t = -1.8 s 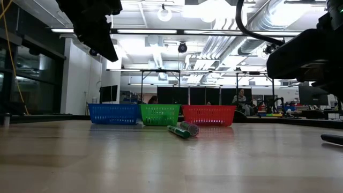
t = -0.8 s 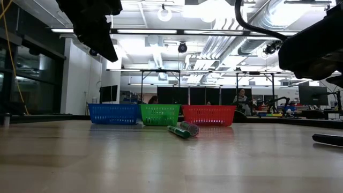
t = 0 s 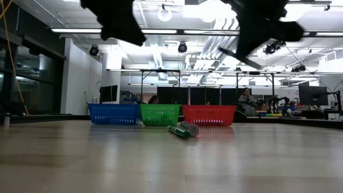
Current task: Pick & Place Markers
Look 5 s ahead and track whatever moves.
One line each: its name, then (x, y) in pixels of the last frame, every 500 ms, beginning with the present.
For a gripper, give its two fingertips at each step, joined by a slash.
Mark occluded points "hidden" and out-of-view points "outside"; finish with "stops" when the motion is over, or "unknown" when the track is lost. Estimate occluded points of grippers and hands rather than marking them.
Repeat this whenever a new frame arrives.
black marker: (240, 58) (209, 9) (192, 8) (179, 9) (175, 6) (174, 6) (174, 6) (167, 20) (153, 42) (140, 65) (126, 87)
robot's left gripper: (142, 44)/(145, 40) (169, 20)/(172, 13) (175, 2)/outside outside outside outside outside (171, 9)/(172, 7) (153, 51)/(154, 51) (131, 77)/(131, 77) (127, 94)/(127, 94)
robot's right gripper: (237, 59)/(239, 60) (204, 7)/(205, 8) (187, 0)/(187, 1) outside/(173, 1) outside outside outside outside/(178, 12) (202, 27)/(206, 35) (206, 33)/(210, 39) (207, 34)/(211, 40)

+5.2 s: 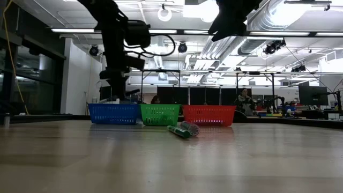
green marker: (178, 131) (178, 131) (178, 131) (178, 131) (178, 131) (178, 131) (179, 131) (179, 131) (179, 131) (178, 132) (160, 132)
purple tube: (190, 128) (190, 128) (190, 128) (190, 128) (190, 128) (190, 128) (190, 128) (190, 129) (216, 128) (252, 129) (254, 129)
orange highlighter: hidden hidden hidden hidden hidden hidden hidden hidden (254, 130) (269, 130) (271, 130)
robot's left gripper: (123, 98)/(123, 99) (121, 103)/(120, 104) (120, 102)/(118, 105) (125, 90)/(127, 90) (150, 69)/(148, 65) (175, 69)/(166, 70) (176, 96)/(162, 99) (180, 112)/(165, 116) (181, 124)/(165, 127) (170, 130)/(159, 132) (142, 133)/(138, 133)
robot's right gripper: (208, 35)/(212, 41) (208, 35)/(212, 42) (208, 36)/(212, 42) (210, 38)/(215, 44) (216, 43)/(220, 48) (223, 46)/(226, 51) (245, 26)/(249, 32) (270, 31)/(267, 43) (285, 45)/(279, 57) (284, 45)/(279, 57) (282, 43)/(277, 56)

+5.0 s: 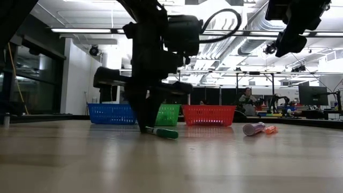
green marker: (160, 132) (160, 131) (167, 130) (175, 129) (182, 127) (177, 126) (176, 126) (176, 126) (178, 126) (180, 126) (185, 127)
purple tube: (254, 129) (238, 128) (244, 128) (254, 129) (249, 128) (239, 128) (250, 128) (249, 128) (250, 128) (252, 129) (248, 128)
robot's left gripper: (142, 133)/(138, 133) (138, 133)/(137, 132) (144, 104)/(144, 104) (158, 105)/(157, 105) (181, 113)/(172, 117) (168, 130)/(160, 130) (175, 128)/(167, 131) (173, 130)/(169, 131) (177, 130)/(176, 131) (178, 130)/(178, 130) (176, 145)/(175, 145)
robot's right gripper: (282, 43)/(277, 56) (275, 43)/(272, 55) (272, 42)/(269, 54) (269, 41)/(266, 53) (268, 41)/(267, 53) (268, 41)/(267, 53) (267, 42)/(266, 54) stops

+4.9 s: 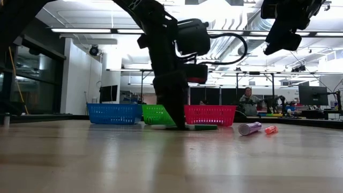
green marker: (184, 127) (187, 128) (167, 107) (153, 101) (140, 95) (129, 92) (123, 94) (121, 95) hidden hidden hidden
purple tube: (250, 129) (242, 128) (250, 129) (249, 129) (249, 129) (247, 129) (245, 128) (247, 128) stops
robot's left gripper: (174, 144)/(174, 144) (176, 142)/(176, 142) (166, 108)/(166, 108) (147, 94)/(147, 94) (137, 93)/(137, 93) (125, 92)/(125, 92) (119, 92)/(118, 92) (118, 95)/(118, 95) (117, 95)/(116, 95) (117, 89)/(117, 88) (136, 54)/(137, 51)

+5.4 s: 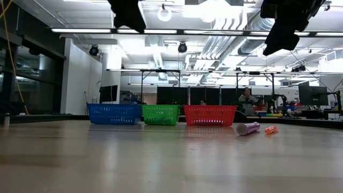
orange highlighter: (271, 130) (271, 130) (271, 130) (271, 130) (271, 130) (271, 130) (271, 130) (274, 130) (278, 130) (282, 130) (283, 130)
robot's left gripper: (142, 33)/(144, 29) (135, 34)/(137, 27) (107, 37)/(109, 30) (94, 33)/(93, 25) (85, 37)/(81, 28) (83, 41)/(79, 31) (83, 43)/(78, 34) (82, 45)/(78, 36) stops
robot's right gripper: (265, 44)/(264, 54) (267, 45)/(265, 55) (260, 46)/(263, 58) (248, 63)/(258, 72) (254, 82)/(273, 88) (270, 112)/(294, 114) (265, 117)/(288, 118) (267, 124)/(291, 124) (274, 136)/(299, 137) (285, 138)/(307, 137) (287, 137)/(301, 137)

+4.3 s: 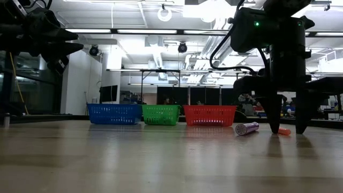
orange highlighter: (281, 130) (283, 130) (285, 130) (277, 121) (255, 101) (234, 80) hidden hidden hidden hidden hidden
robot's left gripper: (82, 46)/(78, 37) (82, 46)/(78, 37) (82, 46)/(78, 37) (82, 46)/(78, 37) (82, 46)/(78, 37) (87, 49)/(84, 40) stops
robot's right gripper: (285, 138)/(308, 138) (284, 138)/(305, 137) (292, 137)/(294, 137) (290, 131)/(292, 131) (271, 96)/(272, 96) (235, 75)/(236, 76) (220, 98)/(220, 98) (215, 112)/(215, 112) (214, 113)/(213, 114) (219, 110)/(224, 110) (215, 102)/(221, 103)

